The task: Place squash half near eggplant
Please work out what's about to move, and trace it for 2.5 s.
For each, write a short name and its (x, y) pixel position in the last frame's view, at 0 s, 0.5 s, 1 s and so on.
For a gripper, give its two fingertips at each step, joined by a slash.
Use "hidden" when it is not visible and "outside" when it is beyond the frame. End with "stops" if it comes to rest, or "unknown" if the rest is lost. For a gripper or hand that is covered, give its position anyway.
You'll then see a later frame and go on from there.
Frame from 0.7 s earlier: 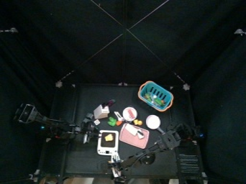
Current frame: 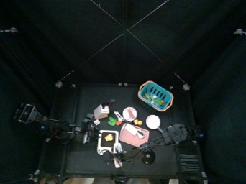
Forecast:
orange squash half: (112, 154) (117, 140) (120, 126) (121, 113) (121, 102) (119, 100)
left gripper: (101, 133)/(101, 137) (104, 130)/(102, 134) (106, 126)/(103, 130) (106, 122)/(104, 124) (106, 118)/(104, 121) (101, 120)/(100, 128)
right gripper: (106, 157)/(106, 152) (113, 143)/(113, 138) (117, 129)/(118, 124) (118, 115)/(119, 110) (118, 103)/(120, 99) (116, 102)/(118, 98)

